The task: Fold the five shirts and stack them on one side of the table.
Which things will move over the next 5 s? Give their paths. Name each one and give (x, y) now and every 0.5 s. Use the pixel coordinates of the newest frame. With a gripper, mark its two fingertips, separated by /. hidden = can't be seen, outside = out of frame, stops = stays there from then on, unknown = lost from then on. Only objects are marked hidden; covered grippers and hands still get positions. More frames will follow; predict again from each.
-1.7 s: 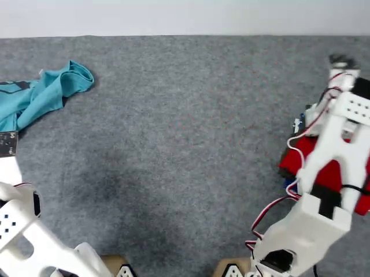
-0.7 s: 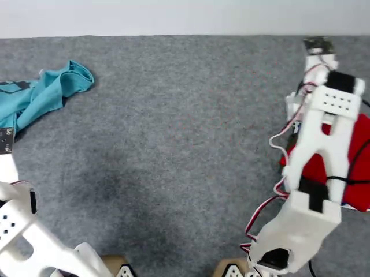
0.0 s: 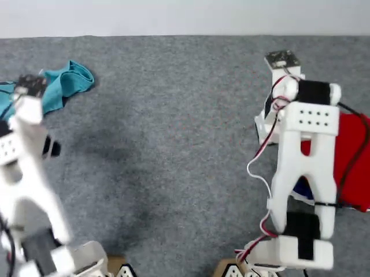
teal T-shirt: (34, 102) (34, 102) (34, 102) (34, 102) (53, 101) (91, 107) (125, 117) (127, 117) stops
left gripper: (58, 147)/(28, 141) (61, 113)/(31, 107) (59, 106)/(37, 100) (54, 102)/(43, 98) (73, 77)/(69, 74) (131, 81)/(121, 74) (179, 112)/(161, 97) (133, 139)/(111, 119) (96, 161)/(72, 139) (98, 164)/(79, 146) (100, 167)/(85, 153)
right gripper: (271, 142)/(279, 141) (270, 167)/(278, 166) (269, 174)/(277, 173) stops

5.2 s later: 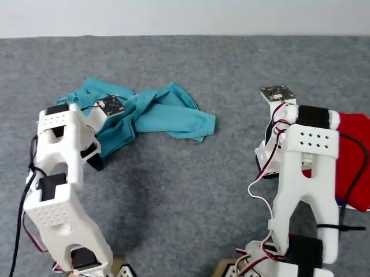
teal T-shirt: (128, 117) (126, 115) (116, 128) (104, 146) (99, 154) (99, 155) (99, 156) (102, 152) (121, 125) (124, 95) (130, 144)
left gripper: (101, 168)/(88, 156) (79, 153)/(74, 148) (57, 167)/(53, 164) (35, 189)/(30, 186) (28, 201)/(23, 198) (30, 206)/(24, 203) (31, 210)/(26, 207) (31, 204)/(25, 201) (25, 160)/(20, 158) (2, 73)/(0, 69) outside
right gripper: (269, 175)/(277, 174) (269, 175)/(277, 174) (235, 172)/(246, 164) (193, 168)/(206, 152) (162, 169)/(175, 151) (137, 174)/(149, 157) (120, 174)/(127, 162) (130, 150)/(134, 146) (161, 93)/(166, 89) (223, 51)/(228, 46) (299, 66)/(310, 60)

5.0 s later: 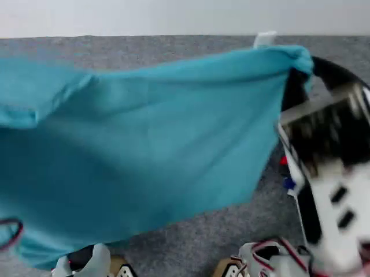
teal T-shirt: (130, 144) (162, 188) (143, 163) (128, 161) (116, 173) (123, 185) (124, 185) (123, 186) (123, 186) (129, 166) (136, 147)
left gripper: outside outside (6, 87)/(0, 84) (23, 73)/(17, 70) (52, 50)/(45, 46) (46, 136)/(40, 133) (53, 150)/(47, 148) (51, 151)/(46, 149) (50, 152)/(44, 150) (50, 118)/(44, 116) (51, 84)/(44, 82)
right gripper: (299, 66)/(310, 60) (332, 120)/(346, 110) (292, 111)/(302, 106) (256, 106)/(265, 98) (223, 104)/(232, 88) (190, 112)/(207, 97) (138, 134)/(151, 120) (128, 138)/(137, 128) (119, 141)/(123, 136) (151, 101)/(156, 96) (183, 61)/(188, 56)

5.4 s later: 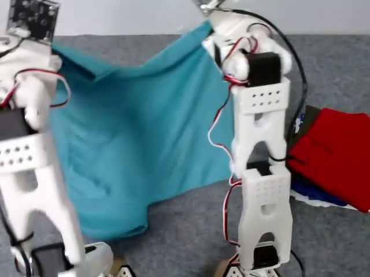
teal T-shirt: (140, 132) (144, 142) (147, 148) (143, 125) (151, 107) (170, 122) (162, 144) (160, 150) (160, 133) (156, 158) (155, 173)
left gripper: (51, 57)/(45, 55) (69, 78)/(63, 76) (80, 92)/(74, 89) (43, 57)/(37, 54) (8, 22)/(1, 18) outside (94, 54)/(88, 50) (92, 37)/(86, 32) (79, 18)/(72, 13) (95, 87)/(89, 82) (101, 143)/(96, 138)
right gripper: (209, 29)/(214, 25) (221, 52)/(226, 48) (231, 68)/(236, 64) (242, 43)/(248, 39) (292, 27)/(304, 29) (327, 53)/(342, 61) (274, 83)/(282, 82) (245, 76)/(251, 72) (239, 57)/(245, 54) (242, 94)/(248, 91) (244, 130)/(250, 128)

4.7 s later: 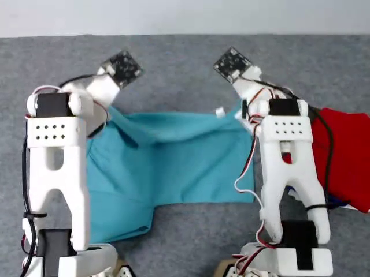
teal T-shirt: (155, 168) (155, 175) (155, 181) (155, 181) (155, 181) (156, 181) (158, 179) stops
left gripper: (102, 114)/(97, 110) (101, 162)/(95, 157) (99, 201)/(91, 195) (91, 208)/(77, 196) (88, 209)/(70, 195) (93, 201)/(75, 188) (101, 206)/(83, 195) (93, 194)/(74, 184) (100, 169)/(79, 159) (105, 161)/(85, 153) (102, 161)/(83, 154)
right gripper: (244, 109)/(250, 106) (244, 145)/(250, 142) (245, 174)/(252, 171) (249, 175)/(261, 167) (247, 169)/(262, 160) (236, 153)/(250, 147) (239, 144)/(251, 140) (236, 134)/(247, 129) (216, 138)/(226, 133) (211, 146)/(221, 141) (208, 146)/(217, 141)

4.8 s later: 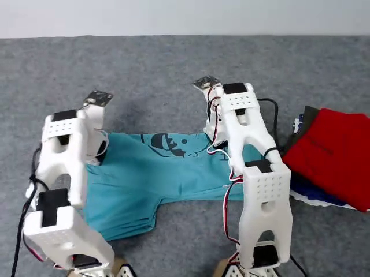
left gripper: (100, 164)/(81, 156) (105, 157)/(85, 150) (105, 152)/(84, 146) (97, 149)/(75, 143) (88, 145)/(65, 140) (80, 147)/(56, 143) (71, 150)/(47, 147) (30, 173)/(18, 171) (6, 196)/(0, 194) (7, 201)/(0, 199) (7, 201)/(0, 199)
right gripper: (217, 147)/(226, 143) (194, 144)/(203, 139) (182, 138)/(192, 133) (189, 130)/(198, 125) (196, 122)/(205, 116) (211, 144)/(220, 139) (229, 174)/(237, 170) (204, 190)/(210, 185) (150, 213)/(155, 207) (124, 231)/(128, 224) (116, 237)/(120, 231)

